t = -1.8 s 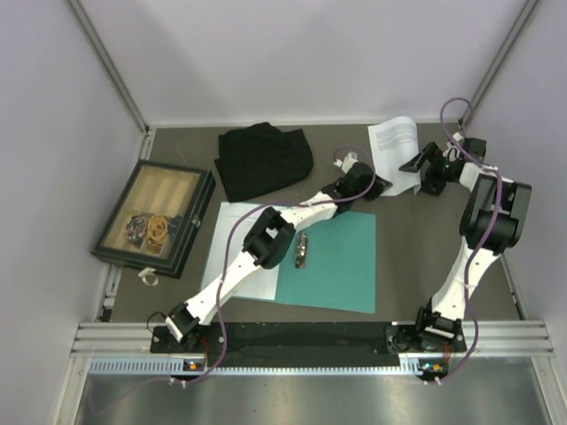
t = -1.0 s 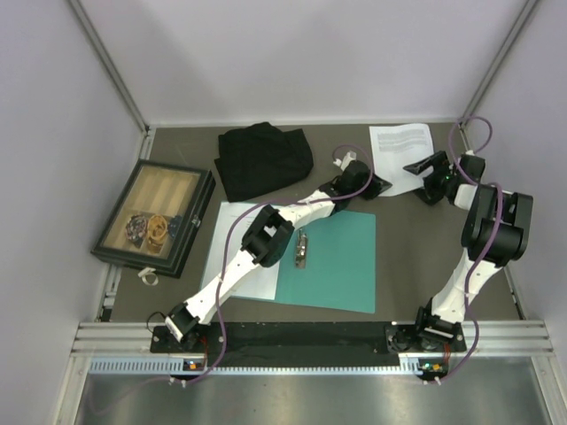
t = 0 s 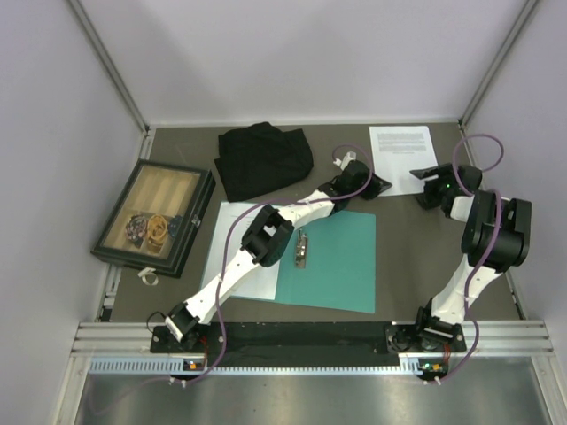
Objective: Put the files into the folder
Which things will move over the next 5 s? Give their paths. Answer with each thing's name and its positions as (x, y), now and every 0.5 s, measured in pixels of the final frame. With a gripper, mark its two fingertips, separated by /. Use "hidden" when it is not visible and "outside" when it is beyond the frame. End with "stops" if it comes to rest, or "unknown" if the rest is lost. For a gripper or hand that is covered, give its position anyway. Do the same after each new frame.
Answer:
printed white paper sheet: (404, 159) (401, 159) (400, 157) (372, 182) (345, 227) (339, 248) (338, 247) (336, 249) (337, 252) (337, 255) (337, 258)
robot's left gripper: (389, 186)/(389, 186) (388, 186)/(389, 186) (375, 192)/(384, 188) (326, 206)/(342, 205) (275, 244)/(294, 246) (274, 251)/(293, 252) (274, 252)/(293, 253) stops
robot's right gripper: (411, 173)/(414, 192) (414, 181)/(415, 186) (417, 171)/(417, 171) (389, 185)/(389, 185) (365, 245)/(365, 245) (357, 274)/(357, 274) (337, 274)/(340, 277) (331, 282)/(335, 284) (335, 286)/(335, 287) (333, 289)/(334, 290) (335, 293)/(337, 294)

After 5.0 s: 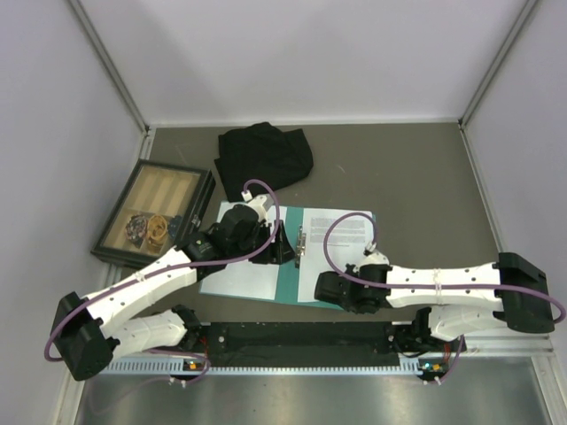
robot's left gripper: (277, 255)/(296, 256) (277, 255)/(296, 256) (278, 255)/(297, 256) (275, 253)/(295, 254) (279, 258)/(298, 258) (282, 256)/(302, 257) (277, 252)/(297, 254) (274, 247)/(293, 248) (270, 244)/(287, 241) stops
robot's right gripper: (336, 293)/(337, 294) (333, 294)/(336, 296) (330, 293)/(338, 299) (326, 303)/(358, 312) (348, 230)/(380, 237) (308, 196)/(332, 197) (306, 206)/(329, 207) (304, 207)/(328, 206) (299, 189)/(327, 186) (281, 218)/(305, 217) (277, 226)/(301, 224)

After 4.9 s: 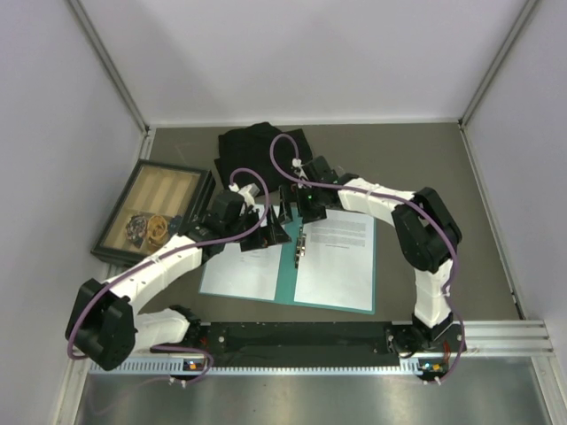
robot's left gripper: (268, 244)/(290, 239) (268, 243)/(290, 239) (263, 243)/(286, 238) (233, 216)/(259, 211) (260, 241)/(271, 238) (279, 245)/(284, 243) (282, 244)/(287, 243) (283, 244)/(288, 242) (283, 243)/(290, 241) (296, 240)/(302, 238) (300, 244)/(306, 243)
robot's right gripper: (278, 224)/(301, 222) (275, 230)/(298, 229) (268, 234)/(291, 232) (272, 245)/(297, 248) (300, 244)/(315, 256) (295, 246)/(304, 254) (292, 252)/(297, 256) (291, 253)/(293, 254) (293, 258)/(293, 258) (300, 258)/(300, 258) (304, 261)/(304, 261)

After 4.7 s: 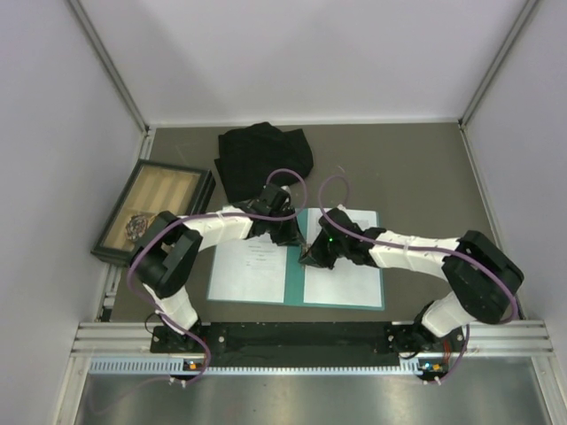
robot's left gripper: (299, 243)/(304, 242) (303, 245)/(308, 244) (306, 242)/(306, 242) (306, 242)/(306, 242) (303, 240)/(310, 239) (296, 228)/(306, 226) (294, 230)/(305, 228) (293, 233)/(304, 231) (293, 236)/(305, 234) (302, 241)/(312, 239) (305, 239)/(310, 238)
robot's right gripper: (301, 260)/(301, 260) (303, 261)/(303, 261) (310, 266)/(310, 266) (317, 269)/(317, 269) (310, 255)/(310, 255) (305, 251)/(312, 258) (304, 253)/(308, 258) (304, 255)/(305, 256) (307, 259)/(307, 259) stops

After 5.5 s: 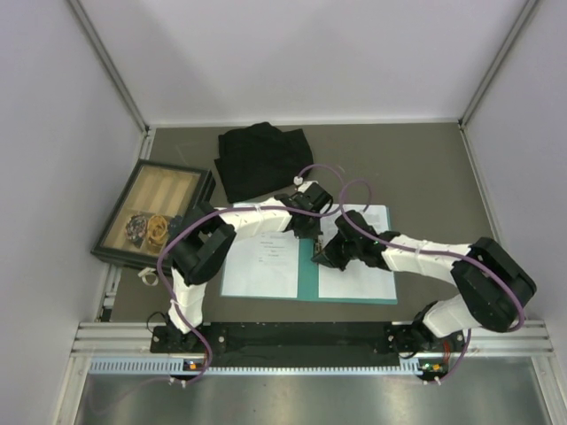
robot's left gripper: (313, 236)/(313, 236) (313, 236)/(313, 236) (313, 236)/(313, 236) (313, 236)/(313, 236) (313, 234)/(313, 234) (313, 233)/(313, 233) (300, 215)/(309, 216) (237, 236)/(257, 232) (229, 246)/(248, 239) stops
robot's right gripper: (315, 259)/(315, 259) (318, 261)/(318, 261) (318, 263)/(318, 263) (319, 265)/(319, 265) (316, 262)/(316, 262) (314, 260)/(320, 263) (312, 245)/(333, 249) (310, 246)/(326, 244) (303, 241)/(313, 239) (303, 243)/(309, 242) (302, 239)/(306, 238)

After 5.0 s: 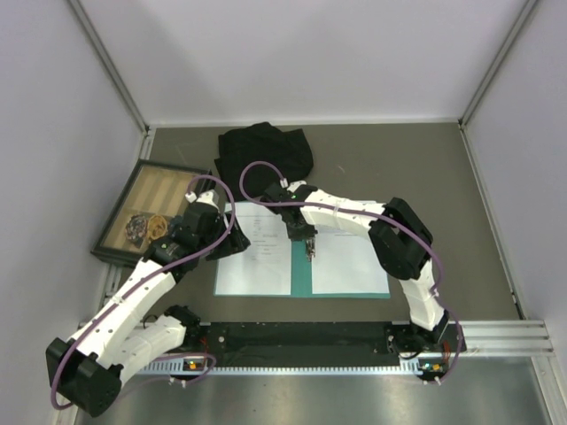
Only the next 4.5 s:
printed white paper sheet: (347, 247) (347, 246) (349, 244) (358, 242) (367, 240) (366, 242) (366, 245) (365, 246) (364, 249) (368, 256)
teal folder with metal clip: (302, 249) (302, 248) (303, 247) (313, 243) (322, 239) (321, 241) (322, 243) (320, 243) (319, 244) (324, 248)
robot's left gripper: (228, 248)/(248, 242) (228, 248)/(248, 242) (222, 252)/(244, 243) (229, 271)/(252, 254) (254, 285)/(268, 264) (263, 292)/(269, 266) (272, 285)/(276, 261) (268, 278)/(273, 257) (272, 275)/(275, 260) (277, 276)/(279, 273)
robot's right gripper: (303, 238)/(307, 237) (304, 237)/(307, 237) (308, 234)/(308, 234) (329, 229)/(329, 229) (329, 223)/(329, 223) (329, 226)/(329, 226) (329, 228)/(329, 228) (328, 228)/(329, 228) (327, 230)/(327, 230) (332, 238)/(332, 238)

